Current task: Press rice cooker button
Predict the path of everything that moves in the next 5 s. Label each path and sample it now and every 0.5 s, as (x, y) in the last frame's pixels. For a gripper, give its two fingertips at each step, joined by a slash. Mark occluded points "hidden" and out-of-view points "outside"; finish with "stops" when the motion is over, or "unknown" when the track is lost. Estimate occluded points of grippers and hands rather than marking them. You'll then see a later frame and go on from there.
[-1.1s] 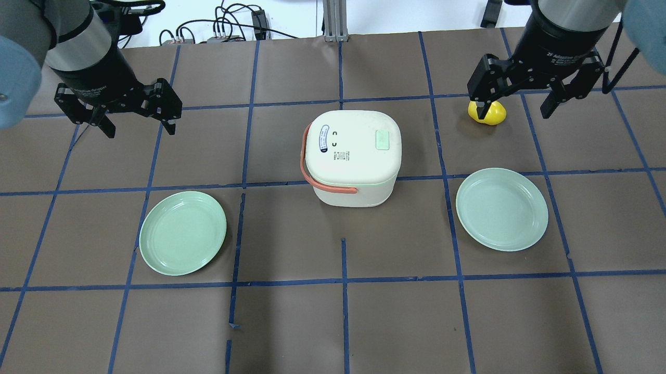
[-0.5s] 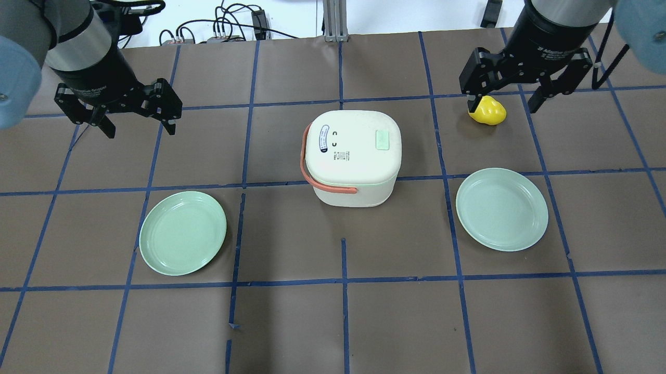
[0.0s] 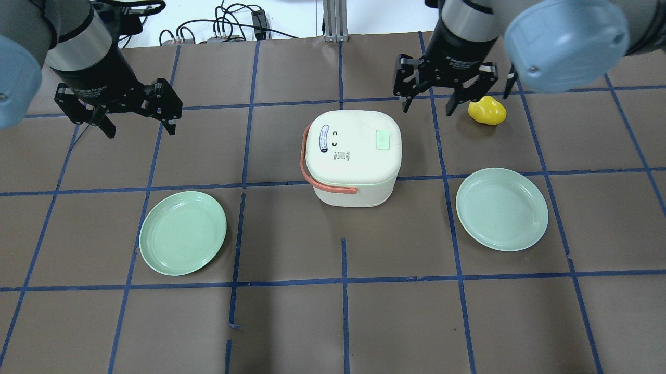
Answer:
white rice cooker lid: (353, 148) (353, 148) (353, 148) (353, 148) (353, 148) (353, 148) (353, 148) (353, 148) (347, 144) (328, 131) (310, 119)
robot's right gripper: (408, 108)/(448, 112) (390, 128)/(399, 129) (390, 130)/(390, 130) (387, 130)/(388, 130) (385, 130)/(386, 130) (384, 131)/(385, 131) (384, 133)/(385, 133) (384, 134)/(385, 134) (385, 132)/(385, 132) (390, 94)/(399, 95) (435, 66)/(485, 64)

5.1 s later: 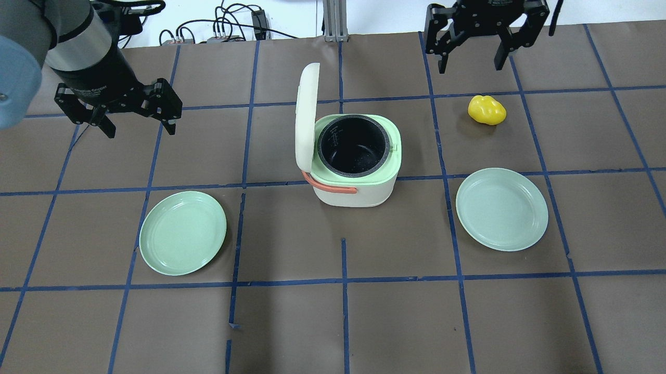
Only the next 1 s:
robot's right gripper: (442, 69)/(495, 66) (465, 99)/(516, 96) (461, 112)/(517, 108)

